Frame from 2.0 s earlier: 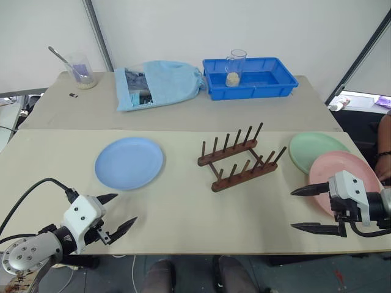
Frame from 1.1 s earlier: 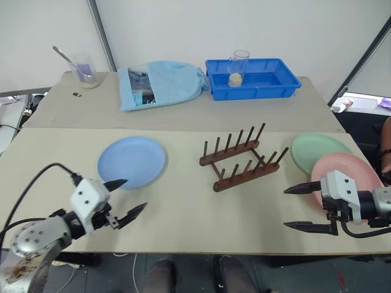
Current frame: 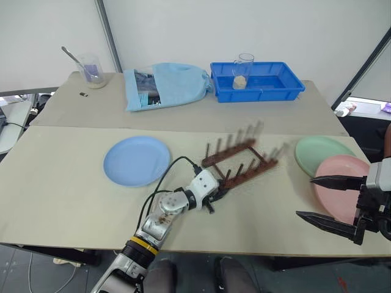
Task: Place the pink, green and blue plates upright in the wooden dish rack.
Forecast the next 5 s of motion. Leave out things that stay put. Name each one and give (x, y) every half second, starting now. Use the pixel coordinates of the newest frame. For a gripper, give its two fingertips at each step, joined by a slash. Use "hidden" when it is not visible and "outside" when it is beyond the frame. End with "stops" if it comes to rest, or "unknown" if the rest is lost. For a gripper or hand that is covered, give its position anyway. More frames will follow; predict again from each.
wooden dish rack: (242, 160) (252, 175) (261, 175) (261, 175) (261, 172) (258, 158) (258, 158) (255, 157) (257, 158) (256, 157) (254, 157)
pink plate: (351, 190) (355, 193) (350, 189) (350, 189) (350, 189) (350, 189) (351, 190) (347, 186) (349, 187) (352, 184) (368, 114)
green plate: (327, 159) (331, 161) (326, 158) (326, 158) (326, 158) (327, 158) (328, 159) (324, 157) (326, 158) (336, 155) (326, 156)
left gripper: (225, 182)/(230, 189) (224, 189)/(227, 199) (229, 176)/(232, 200) (229, 187)/(233, 203) (228, 187)/(232, 197) (224, 174)/(226, 182) (226, 183)/(227, 203) (239, 176)/(236, 212) (241, 175)/(238, 211) (244, 176)/(240, 212) (227, 164)/(229, 200)
right gripper: (309, 181)/(296, 212) (308, 201)/(295, 233) (307, 209)/(292, 241) (297, 201)/(287, 217) (288, 189)/(283, 195) (286, 174)/(281, 181) (303, 180)/(294, 188) (324, 203)/(311, 198) (313, 195)/(304, 195) (320, 186)/(310, 192) (351, 137)/(345, 138)

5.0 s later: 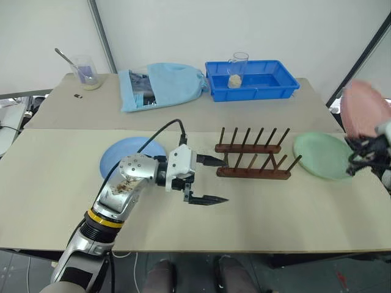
pink plate: (368, 114) (312, 93) (309, 118) (304, 133) (304, 142) (294, 138) (294, 137) (291, 136) (298, 139) stops
green plate: (326, 156) (335, 160) (331, 157) (332, 158) (334, 159) (325, 153) (327, 153) (364, 112) (288, 27) (279, 81) (273, 122)
blue plate: (133, 162) (137, 161) (133, 162) (134, 162) (135, 162) (128, 165) (129, 164) (125, 166) (131, 163) stops
left gripper: (227, 164)/(229, 200) (225, 150)/(227, 187) (225, 150)/(223, 189) (226, 150)/(222, 191) (227, 154)/(223, 196) (230, 163)/(226, 205) (234, 170)/(229, 213) (219, 154)/(219, 194) (194, 153)/(199, 188) (197, 154)/(201, 190) (200, 156)/(203, 192)
right gripper: (351, 137)/(345, 138) (320, 96)/(318, 93) (319, 114)/(317, 110) (321, 116)/(317, 115) (346, 104)/(340, 106) (322, 164)/(312, 167) (316, 166)/(310, 170) (346, 126)/(341, 129) (285, 37)/(283, 33) (281, 85)/(279, 82) (279, 118)/(278, 116)

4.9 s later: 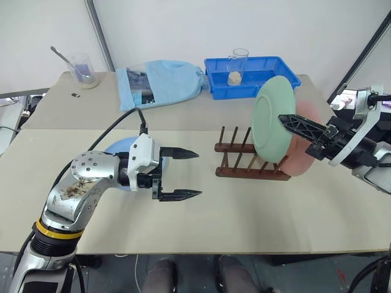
green plate: (274, 119) (271, 134) (270, 136) (269, 137) (269, 137) (267, 136) (269, 136) (264, 134) (264, 134) (270, 137) (265, 135)
blue plate: (131, 163) (132, 163) (132, 162) (133, 162) (145, 164) (159, 121) (165, 115) (168, 115) (156, 81) (205, 73) (229, 100)
left gripper: (200, 156)/(203, 192) (191, 157)/(193, 190) (152, 164)/(152, 185) (117, 171)/(115, 181) (120, 170)/(119, 176) (129, 126)/(129, 131) (135, 120)/(135, 125) (138, 120)/(142, 125) (106, 120)/(127, 131) (156, 130)/(169, 156) (175, 137)/(184, 166)
right gripper: (280, 118)/(278, 116) (273, 118)/(270, 120) (253, 121)/(248, 139) (232, 125)/(227, 158) (222, 130)/(218, 164) (189, 129)/(187, 161) (177, 132)/(180, 146) (179, 137)/(182, 144) (162, 110)/(160, 113) (204, 95)/(202, 97) (228, 117)/(226, 119)

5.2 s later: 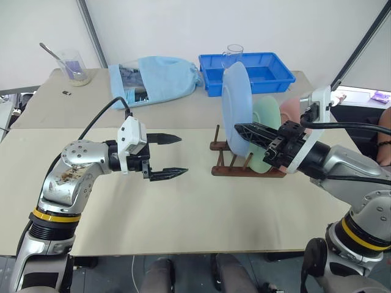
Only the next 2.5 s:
blue plate: (237, 109) (238, 108) (236, 115) (234, 129) (234, 134) (236, 134)
left gripper: (182, 139)/(189, 169) (183, 139)/(190, 170) (183, 139)/(190, 169) (182, 138)/(189, 168) (165, 146)/(175, 173) (149, 153)/(161, 178)
right gripper: (236, 125)/(234, 126) (239, 118)/(236, 120) (237, 122)/(235, 123) (233, 122)/(230, 124) (267, 123)/(256, 139) (303, 127)/(283, 157)

